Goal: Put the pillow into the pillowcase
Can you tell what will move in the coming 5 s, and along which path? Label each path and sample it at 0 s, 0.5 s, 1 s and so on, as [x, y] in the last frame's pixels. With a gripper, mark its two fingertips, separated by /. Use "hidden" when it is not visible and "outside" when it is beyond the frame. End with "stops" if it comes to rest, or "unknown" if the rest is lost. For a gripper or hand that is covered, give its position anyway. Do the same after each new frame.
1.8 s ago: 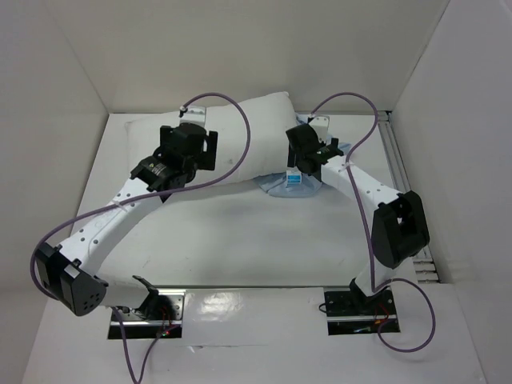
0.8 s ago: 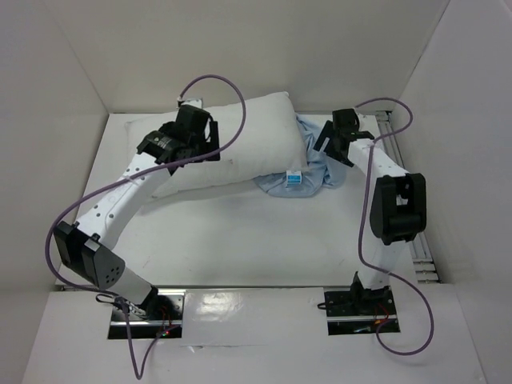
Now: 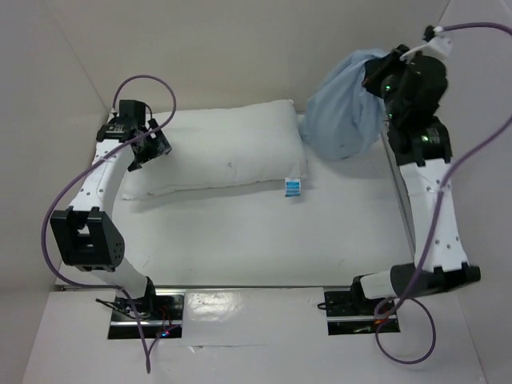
white pillow: [214, 149] [256, 143] [276, 141] stops
light blue pillowcase: [342, 108] [319, 121] [294, 136] [278, 150] [275, 156] [276, 156] [276, 156] [271, 155] [266, 156] [264, 158] [262, 160]
robot's left gripper: [142, 165]/[166, 153] [202, 165]/[223, 159] [190, 125]/[208, 118] [224, 137]/[243, 135] [261, 170]/[278, 172] [284, 187]/[306, 191] [288, 182]/[309, 184] [280, 166]/[280, 166] [260, 132]/[260, 132] [242, 113]/[242, 113] [254, 117]/[254, 117]
robot's right gripper: [367, 63]/[367, 63] [352, 47]/[352, 47] [317, 67]/[317, 67] [290, 87]/[291, 87] [307, 96]/[328, 105] [330, 100]/[353, 110] [348, 102]/[373, 113] [336, 114]/[360, 123] [301, 142]/[322, 148] [294, 132]/[312, 140] [280, 133]/[301, 136]

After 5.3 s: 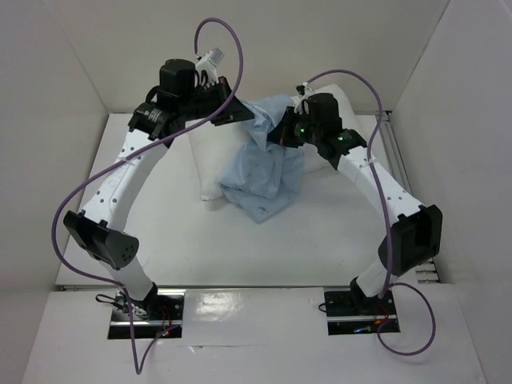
light blue pillowcase: [262, 160] [253, 148] [253, 143] [249, 155] [234, 171] [224, 184] [224, 184] [223, 177] [223, 159] [221, 148] [229, 154]
robot's left gripper: [252, 114]/[252, 114] [209, 81]/[209, 81] [226, 92]/[226, 92] [236, 101]/[236, 101] [164, 104]/[164, 104] [168, 128]/[168, 128] [166, 128]/[166, 128] [165, 128]/[165, 128] [146, 97]/[146, 97] [118, 76]/[118, 76] [90, 64]/[90, 64]
robot's right gripper: [269, 136]/[269, 136] [291, 65]/[291, 65] [297, 69]/[297, 69] [301, 99]/[301, 99] [251, 178]/[266, 175] [248, 148]/[271, 147] [211, 145]/[235, 136] [229, 140]/[229, 140] [296, 93]/[296, 93] [333, 77]/[333, 77] [419, 42]/[419, 42]

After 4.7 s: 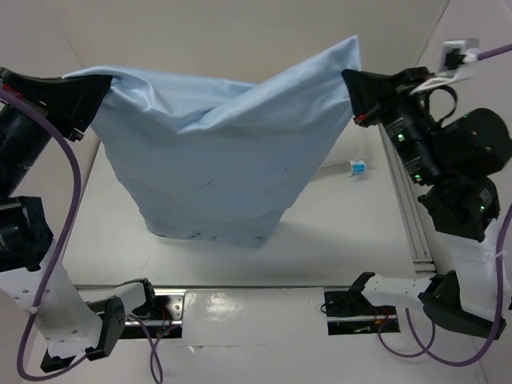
white pillow: [276, 141] [276, 141] [276, 141] [276, 141] [276, 141] [276, 141] [277, 145] [290, 160] [303, 175] [306, 178] [318, 170]
light blue pillowcase: [220, 148] [233, 156] [221, 176] [195, 201] [203, 207] [210, 213] [204, 212] [196, 209] [187, 207] [186, 208] [183, 205]
robot's left gripper: [109, 70]/[109, 70] [83, 64]/[83, 64] [67, 51]/[67, 51] [111, 118]/[111, 118] [130, 126]/[149, 111] [215, 135]/[236, 133] [191, 132]/[191, 132] [167, 110]/[167, 110] [155, 121]/[167, 113] [190, 137]/[204, 133] [163, 161]/[176, 155]
robot's right gripper: [348, 68]/[348, 68] [421, 40]/[421, 40] [318, 10]/[318, 10] [236, 90]/[236, 90] [248, 70]/[270, 70] [303, 96]/[328, 102] [320, 131]/[320, 131] [334, 168]/[334, 169] [294, 144]/[322, 145] [281, 179]/[304, 177] [329, 168]/[329, 168]

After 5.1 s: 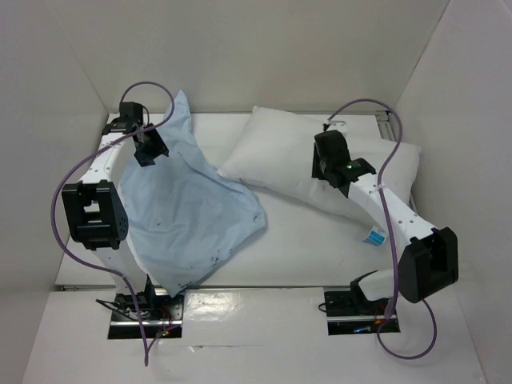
light blue pillowcase: [182, 205] [182, 205] [182, 202] [179, 179] [175, 172] stops
robot's left gripper: [155, 163]/[168, 155] [152, 193]/[164, 184] [156, 181]/[156, 181] [136, 149]/[136, 149] [139, 151]/[155, 140] [194, 180]/[212, 175] [202, 187]/[212, 184] [201, 192]/[208, 190] [202, 190]/[202, 190] [191, 154]/[191, 154] [170, 152]/[170, 152]
robot's right gripper: [318, 169]/[328, 169] [238, 194]/[259, 183] [248, 197]/[248, 197] [228, 149]/[228, 149] [224, 131]/[245, 126] [254, 134]/[280, 129] [270, 161]/[296, 156] [271, 161]/[297, 157] [247, 176]/[272, 170] [209, 195]/[225, 191] [223, 189]/[223, 189]

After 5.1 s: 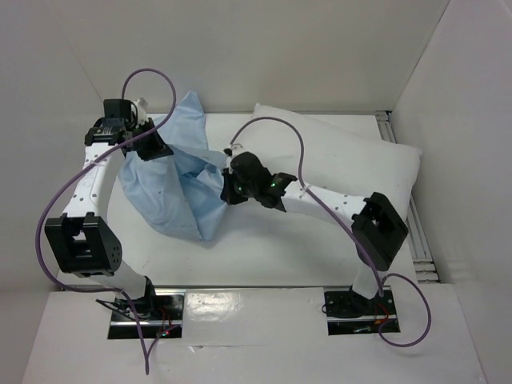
white pillow: [323, 168] [323, 168] [325, 163] [315, 174] [303, 198] [297, 199] [293, 189] [286, 183] [280, 173] [273, 171] [275, 185]
light blue pillowcase: [174, 173] [177, 178] [178, 178] [178, 178] [175, 177] [171, 174] [169, 171] [166, 163] [165, 158] [161, 160] [157, 180]
robot's left gripper: [172, 152]/[172, 152] [177, 153]/[177, 153] [184, 154]/[184, 154] [185, 152]/[185, 152] [187, 146]/[187, 146] [183, 153]/[183, 153] [184, 162]/[184, 162] [190, 171]/[190, 171] [181, 193]/[181, 193] [184, 178]/[184, 178] [186, 177]/[189, 176]
robot's right gripper: [222, 197]/[222, 197] [244, 169]/[272, 165] [275, 145]/[275, 145] [298, 155]/[298, 155] [277, 204]/[277, 204] [263, 192]/[263, 192] [256, 166]/[256, 166] [245, 163]/[246, 163] [240, 145]/[241, 145] [229, 153]/[229, 153] [228, 189]/[228, 189]

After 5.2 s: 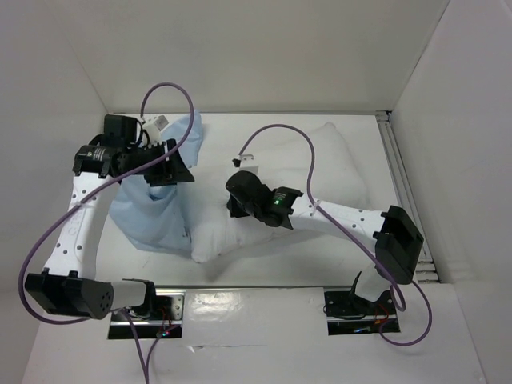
white pillow: [277, 192] [277, 192] [277, 192] [277, 192] [277, 192] [275, 194] [274, 194] [274, 194] [274, 187] [274, 182] [274, 182]
light blue pillowcase: [156, 190] [158, 192] [158, 192] [158, 193] [158, 193] [158, 192] [158, 192] [158, 189] [159, 175] [159, 168] [159, 168]
robot's left gripper: [180, 182]/[194, 178] [170, 177]/[186, 173] [164, 173]/[187, 169] [172, 177]/[193, 171] [192, 185]/[192, 185] [191, 171]/[191, 171] [184, 163]/[184, 163] [180, 162]/[180, 162] [181, 167]/[181, 167] stops
robot's right gripper: [231, 204]/[231, 204] [231, 204]/[231, 204] [231, 203]/[232, 203] [233, 203]/[233, 203] [230, 204]/[231, 204] [224, 208]/[224, 208] [225, 209]/[225, 209] [227, 202]/[227, 202] [233, 178]/[233, 178] [232, 179]/[232, 179] [235, 170]/[235, 170]

